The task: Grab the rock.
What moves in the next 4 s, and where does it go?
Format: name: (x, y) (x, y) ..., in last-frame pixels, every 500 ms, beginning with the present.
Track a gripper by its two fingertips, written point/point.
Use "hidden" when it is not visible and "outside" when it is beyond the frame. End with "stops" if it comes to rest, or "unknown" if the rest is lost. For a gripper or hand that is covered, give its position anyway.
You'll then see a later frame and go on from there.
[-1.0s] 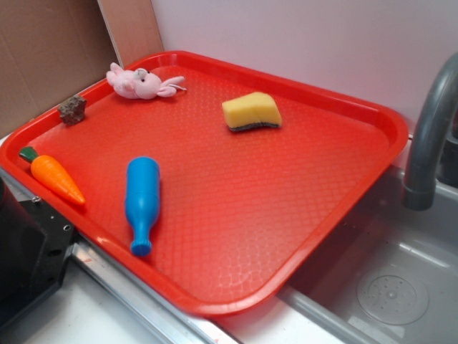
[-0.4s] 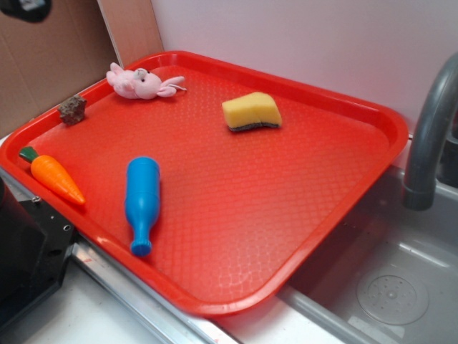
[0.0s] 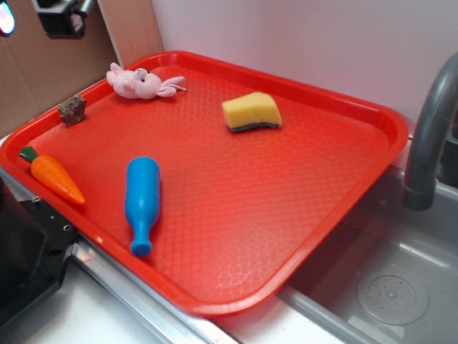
brown rock: (72, 110) (72, 110) (72, 110) (72, 110) (72, 110) (84, 102) (55, 95) (86, 27) (123, 1)
pink plush bunny: (142, 83) (142, 83) (142, 83) (142, 83) (142, 83) (150, 80) (147, 81) (150, 78) (151, 77)
robot's right gripper: (24, 43)/(79, 46) (26, 44)/(84, 46) (54, 84)/(106, 78) (50, 112)/(96, 96) (55, 115)/(99, 97) (71, 125)/(108, 111) (51, 111)/(95, 106) (84, 38)/(129, 45) (126, 20)/(164, 29)

